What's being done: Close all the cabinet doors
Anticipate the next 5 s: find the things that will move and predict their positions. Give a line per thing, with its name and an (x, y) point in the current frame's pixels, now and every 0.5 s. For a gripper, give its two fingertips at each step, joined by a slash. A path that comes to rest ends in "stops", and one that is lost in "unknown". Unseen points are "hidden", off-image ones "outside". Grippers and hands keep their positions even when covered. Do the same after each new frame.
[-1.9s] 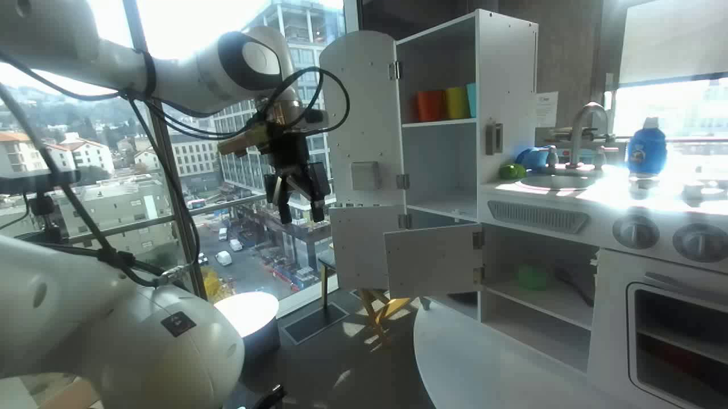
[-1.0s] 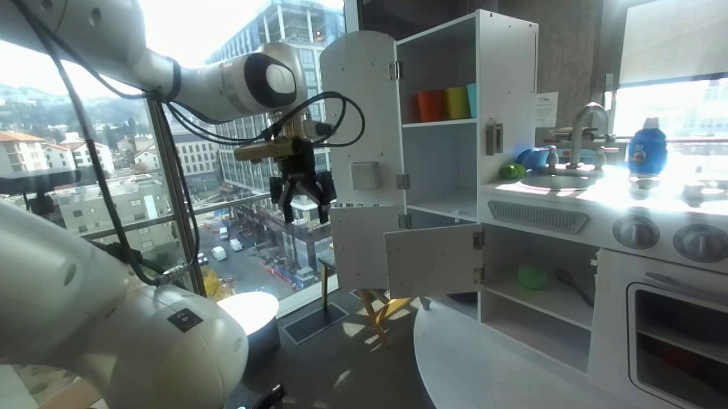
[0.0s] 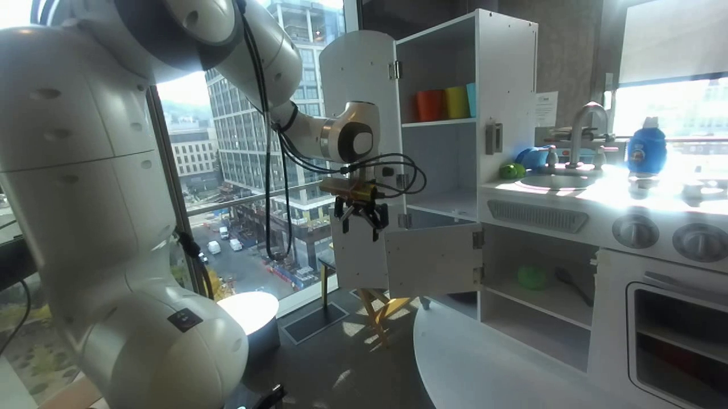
small white cabinet door: (435, 261) (435, 261) (444, 270) (461, 281) (479, 286) (502, 287) (524, 285) (534, 278) stops
gripper: (375, 241)/(347, 234) (391, 228)/(365, 221) (429, 238)/(403, 227) (457, 245)/(434, 234) (484, 257)/(465, 249) (515, 259)/(502, 260) (509, 264)/(504, 258) (515, 288)/(511, 268) (458, 243)/(451, 224) (359, 211)/(349, 198) (330, 204)/(314, 193)

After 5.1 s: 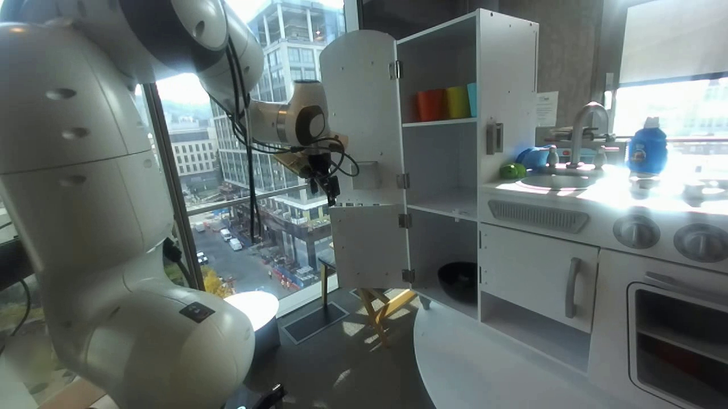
short white fridge door: (370, 247) (370, 247) (370, 247) (370, 247) (367, 251) (376, 262) (404, 263) (433, 264) (440, 265) stops
gripper: (332, 205)/(315, 194) (344, 211)/(327, 200) (356, 212)/(342, 200) (363, 223)/(352, 212) (359, 226)/(348, 219) (364, 230)/(356, 229) (411, 232)/(406, 232) (428, 231)/(424, 228) (374, 184)/(367, 182) (328, 152)/(316, 147) (314, 145)/(301, 137)

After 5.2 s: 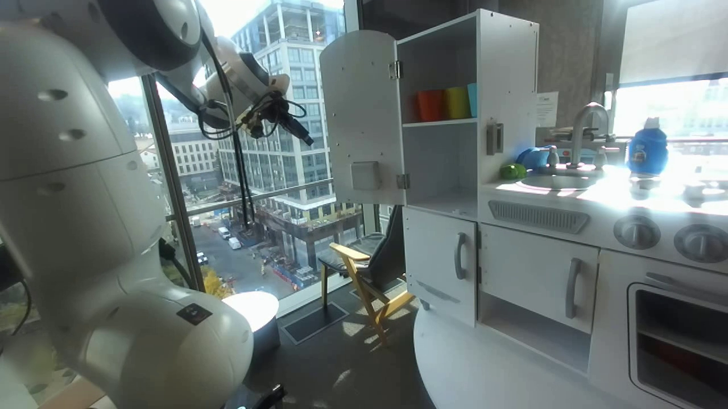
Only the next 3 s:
tall arched white fridge door: (363, 119) (363, 119) (362, 119) (360, 119) (357, 119) (364, 118) (394, 116)
gripper: (311, 143)/(299, 135) (328, 141)/(316, 134) (342, 140)/(335, 133) (339, 154)/(335, 152) (333, 151)/(334, 151) (333, 160)/(340, 159) (377, 164)/(385, 159)

